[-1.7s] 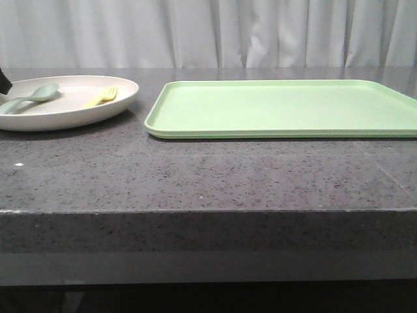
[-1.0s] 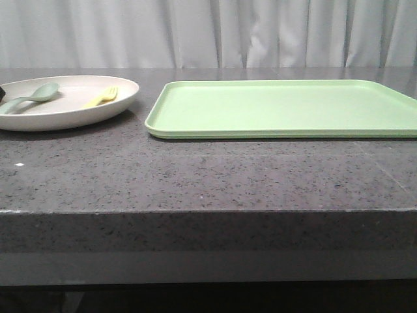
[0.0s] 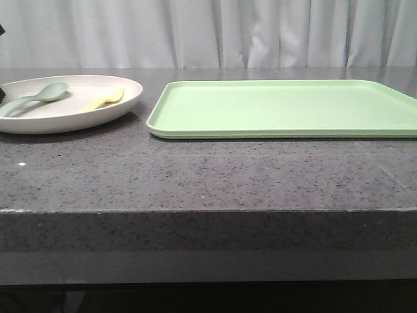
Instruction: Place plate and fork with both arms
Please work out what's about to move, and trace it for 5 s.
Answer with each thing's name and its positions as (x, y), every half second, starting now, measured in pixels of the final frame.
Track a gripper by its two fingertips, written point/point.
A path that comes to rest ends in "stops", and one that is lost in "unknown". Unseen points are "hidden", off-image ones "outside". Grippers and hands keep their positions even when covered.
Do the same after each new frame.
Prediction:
cream round plate: (64, 104) (77, 73) (106, 49) (194, 48) (256, 57) (282, 78) (309, 98) stops
yellow plastic fork: (104, 100) (120, 69) (150, 44) (230, 46) (286, 56) (311, 76) (335, 97) stops
pale green spoon: (35, 98) (51, 69) (80, 45) (161, 44) (218, 52) (242, 71) (265, 90) (267, 90) stops
robot's left gripper: outside outside (32, 46)/(33, 45) (130, 31)/(131, 30) (200, 76)/(202, 76) (228, 87)/(230, 86) (219, 87)/(239, 77) outside outside outside outside

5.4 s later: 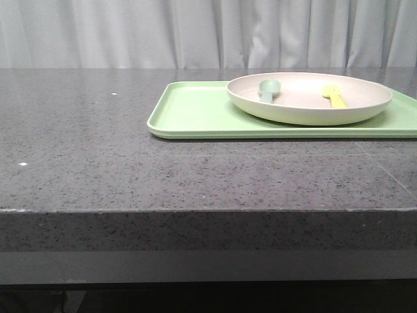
yellow plastic fork: (336, 97) (336, 97) (336, 97) (336, 97) (336, 97) (334, 98) (343, 68) (399, 22) (414, 69) (406, 108) (405, 107)
robot's right gripper: outside (372, 20)/outside (332, 62)/(372, 63) (322, 80)/(359, 82) (325, 92)/(349, 94) (331, 93)/(342, 94) (332, 72)/(343, 72) outside (416, 74)/outside (406, 105)/outside (403, 86)/outside

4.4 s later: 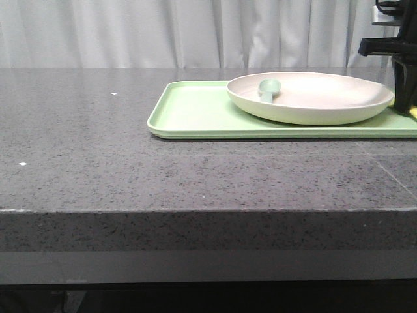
robot's right gripper: (407, 103)/outside (400, 96)/outside outside outside outside outside outside outside stops

